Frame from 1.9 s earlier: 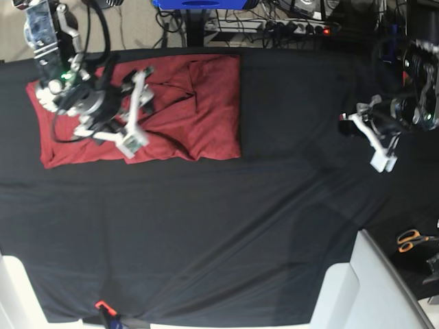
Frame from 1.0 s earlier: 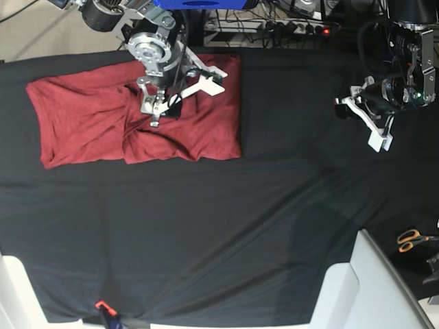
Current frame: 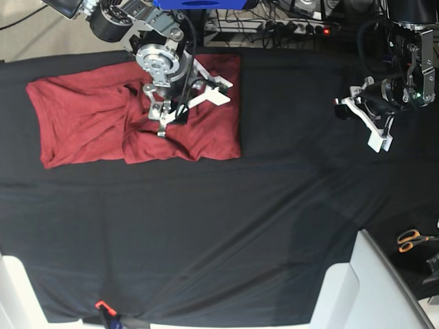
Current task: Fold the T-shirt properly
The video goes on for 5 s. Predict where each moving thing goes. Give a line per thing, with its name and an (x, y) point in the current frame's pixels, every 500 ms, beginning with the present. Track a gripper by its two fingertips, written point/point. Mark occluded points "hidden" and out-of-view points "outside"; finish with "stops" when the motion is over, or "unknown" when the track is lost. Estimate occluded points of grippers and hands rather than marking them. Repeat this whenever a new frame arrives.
robot's right gripper: (189, 104)/(184, 123) (188, 111)/(187, 113) (183, 108)/(183, 108) (158, 112)/(158, 113) (143, 106)/(143, 106) (132, 86)/(132, 87) (112, 82)/(112, 82) (122, 74)/(121, 74) (107, 83)/(107, 84) (117, 79)/(97, 94) (146, 68)/(145, 69)

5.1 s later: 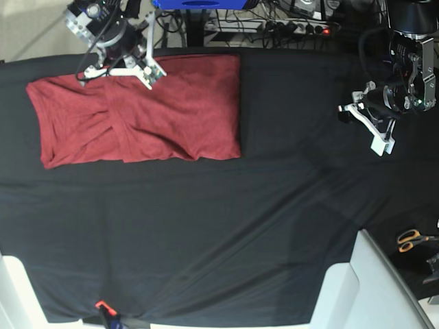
robot's right gripper: (144, 71)/(144, 71) (140, 68)/(140, 68) (150, 61)/(150, 61) (148, 63)/(148, 63) (127, 71)/(126, 72) (121, 74)/(120, 75) (121, 79)/(120, 80) (115, 87)/(114, 88) (113, 101)/(112, 101) (107, 90)/(106, 90) (109, 89)/(108, 89)

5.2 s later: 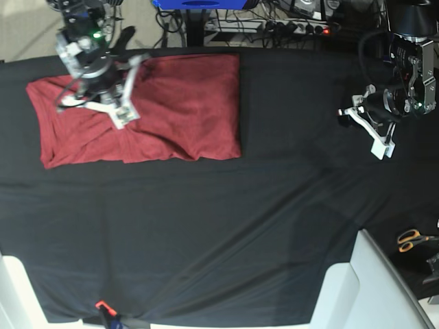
robot's left gripper: (343, 124)/(342, 124) (342, 120)/(342, 120) (343, 121)/(342, 121) (343, 117)/(343, 117) (341, 115)/(341, 115) (341, 115)/(341, 115) (341, 115)/(341, 115) (341, 115)/(341, 115) (341, 115)/(341, 115) (341, 115)/(341, 115) (343, 110)/(343, 110)
robot's right gripper: (123, 110)/(123, 110) (153, 80)/(152, 80) (143, 108)/(143, 108) (43, 169)/(15, 164) (29, 141)/(9, 130) (84, 166)/(83, 166) (107, 142)/(106, 142) (93, 138)/(93, 138) (84, 128)/(84, 128) (112, 151)/(111, 151) (130, 151)/(129, 151)

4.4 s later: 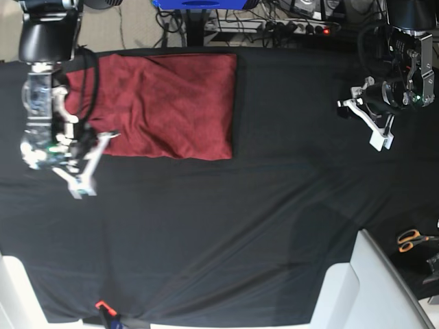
red T-shirt: (135, 108) (136, 108) (136, 109) (136, 109) (136, 109) (137, 109) (139, 109) (143, 109) (149, 108) (154, 108) (165, 108)
robot's left gripper: (341, 115)/(341, 115) (342, 108)/(342, 108) (344, 106)/(344, 106) (345, 107)/(345, 107) (345, 106)/(345, 106) (345, 106)/(344, 106) (344, 106)/(344, 106) (344, 105)/(344, 105) (344, 105)/(344, 105) (345, 106)/(344, 106) (348, 101)/(348, 101)
robot's right gripper: (93, 149)/(93, 149) (125, 149)/(125, 149) (136, 149)/(136, 149) (38, 158)/(6, 154) (41, 132)/(22, 116) (79, 131)/(65, 121) (90, 125)/(74, 119) (90, 115)/(81, 112) (92, 110)/(91, 109) (89, 114)/(87, 114) (123, 129)/(121, 129)

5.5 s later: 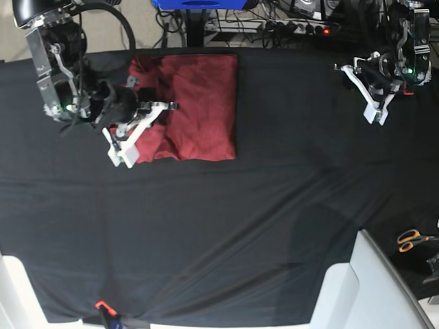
robot's left gripper: (347, 88)/(347, 88) (350, 86)/(350, 85) (352, 74)/(352, 74) (354, 71)/(354, 71) (356, 73)/(356, 73) (359, 74)/(359, 74) (359, 74)/(359, 74) (359, 79)/(359, 79) (360, 75)/(359, 75) stops
robot's right gripper: (165, 120)/(163, 120) (176, 123)/(174, 122) (179, 117)/(177, 116) (181, 123)/(176, 122) (215, 111)/(198, 111) (229, 107)/(212, 108) (255, 104)/(237, 109) (142, 130)/(140, 129) (162, 111)/(162, 111) (167, 139)/(166, 139) (221, 130)/(220, 130)

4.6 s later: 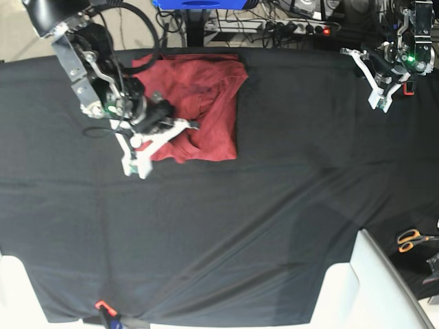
robot's left gripper: (359, 74)/(359, 74) (359, 74)/(359, 74) (292, 93)/(291, 93) (288, 99)/(269, 88) (270, 102)/(261, 99) (260, 101)/(254, 104) (259, 96)/(241, 102) (239, 88)/(219, 90) (230, 82)/(219, 83) (225, 83)/(220, 83) (237, 82)/(225, 83)
robot's right gripper: (171, 141)/(171, 141) (222, 134)/(222, 134) (159, 147)/(159, 147) (140, 137)/(140, 137) (140, 136)/(140, 136) (146, 118)/(146, 118) (147, 112)/(147, 112) (147, 114)/(147, 114) (138, 118)/(138, 118) stops

